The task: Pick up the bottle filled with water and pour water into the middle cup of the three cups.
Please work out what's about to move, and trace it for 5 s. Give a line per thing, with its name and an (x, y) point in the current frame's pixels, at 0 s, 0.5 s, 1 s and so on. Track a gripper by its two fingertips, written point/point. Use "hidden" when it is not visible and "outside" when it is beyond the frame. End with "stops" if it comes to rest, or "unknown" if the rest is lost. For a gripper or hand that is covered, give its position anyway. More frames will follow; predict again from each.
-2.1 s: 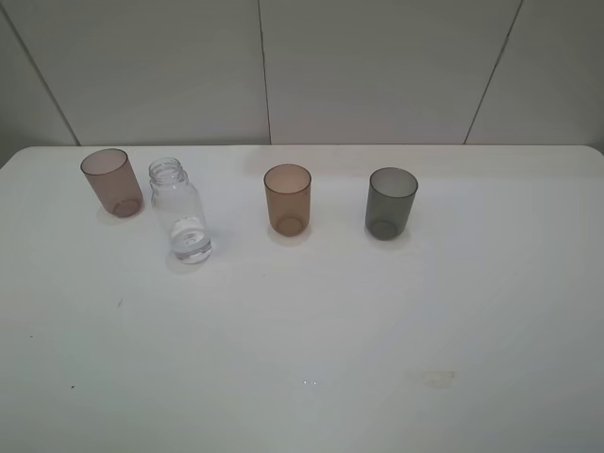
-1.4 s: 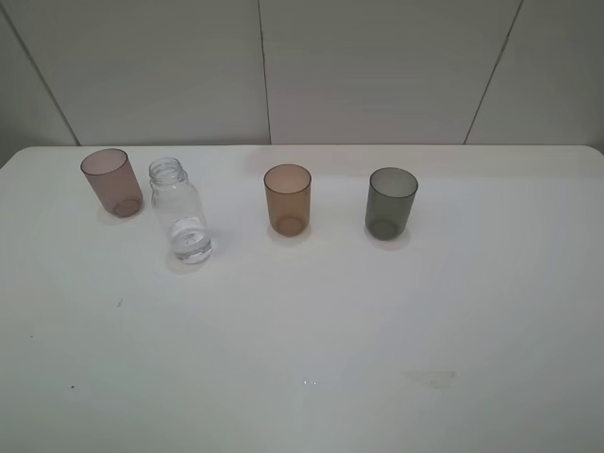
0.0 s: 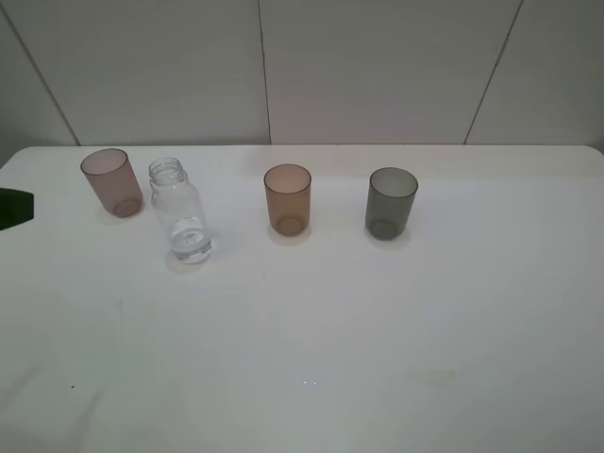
clear plastic bottle: (180, 211) (180, 211) (180, 211) (180, 211) (180, 211) (181, 210) (181, 208) (182, 206) (180, 196) (180, 167) (191, 155)
black robot gripper: (33, 206)/(0, 187) (137, 227)/(79, 212) (173, 233)/(116, 218) (200, 237)/(146, 219) (210, 230)/(157, 215) (212, 226)/(162, 212) (214, 223)/(168, 211) (216, 220)/(173, 210) (214, 211)/(171, 200) (208, 182)/(169, 165) (203, 163)/(174, 129)

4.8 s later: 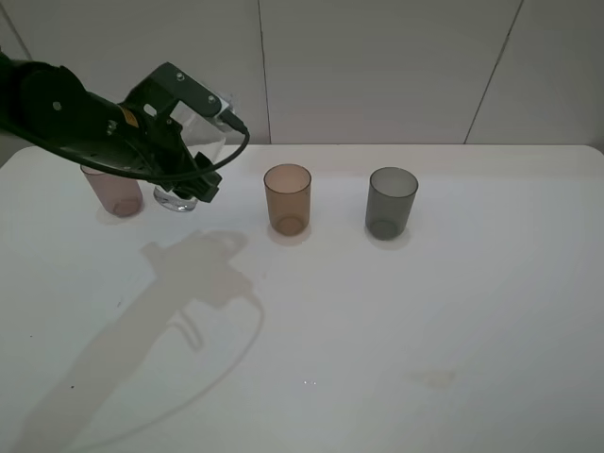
clear plastic bottle: (194, 154) (184, 156) (191, 163) (203, 162) (208, 153) (212, 144) (215, 137) (217, 129) stops
black robot gripper: (208, 162)/(176, 130) (193, 165)/(172, 126) (198, 174)/(190, 133) (208, 175)/(206, 134) (211, 169)/(212, 127) (214, 163)/(218, 119) (215, 156)/(222, 112) (215, 150)/(225, 105) (214, 147)/(228, 101) (212, 149)/(228, 100) (210, 150)/(229, 99)

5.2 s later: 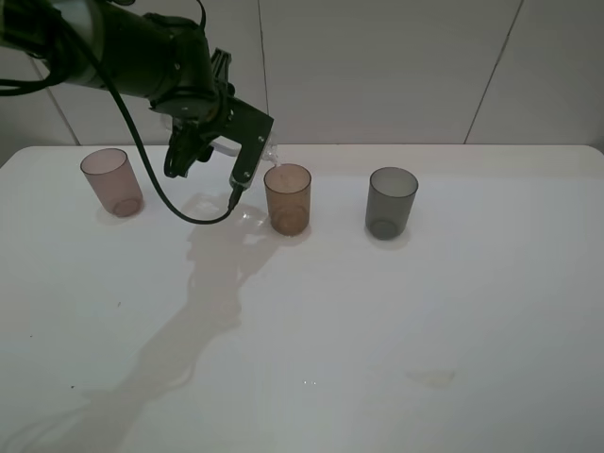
clear plastic bottle: (217, 129) (220, 125) (223, 119) (235, 113) (236, 112) (241, 110) (251, 113) (256, 121) (224, 147) (205, 172) (207, 195)
black robot gripper: (210, 151)/(229, 98) (212, 146)/(237, 93) (215, 139)/(243, 87) (224, 135)/(255, 83) (220, 132)/(259, 86) (223, 129)/(266, 87) (239, 137)/(261, 89) (254, 151)/(247, 98) (243, 178)/(211, 147) (237, 201)/(191, 183) (239, 219)/(198, 197)

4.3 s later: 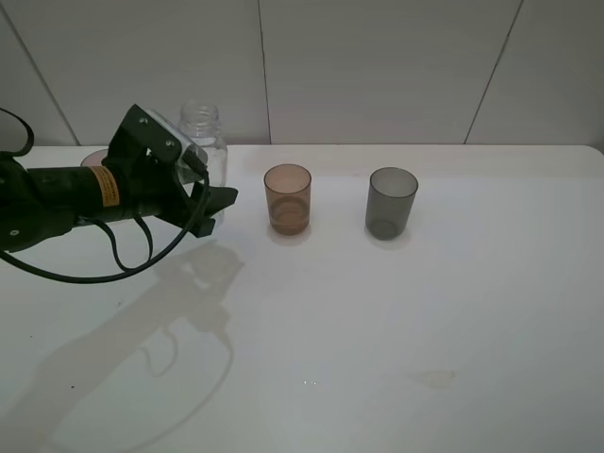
clear plastic bottle: (204, 163) (206, 186) (209, 210) (205, 222) (199, 225) stops
black robot gripper: (236, 194)/(189, 177) (238, 213)/(195, 192) (240, 231)/(202, 206) (242, 225)/(199, 200) (229, 165)/(182, 139) outside outside outside outside outside outside

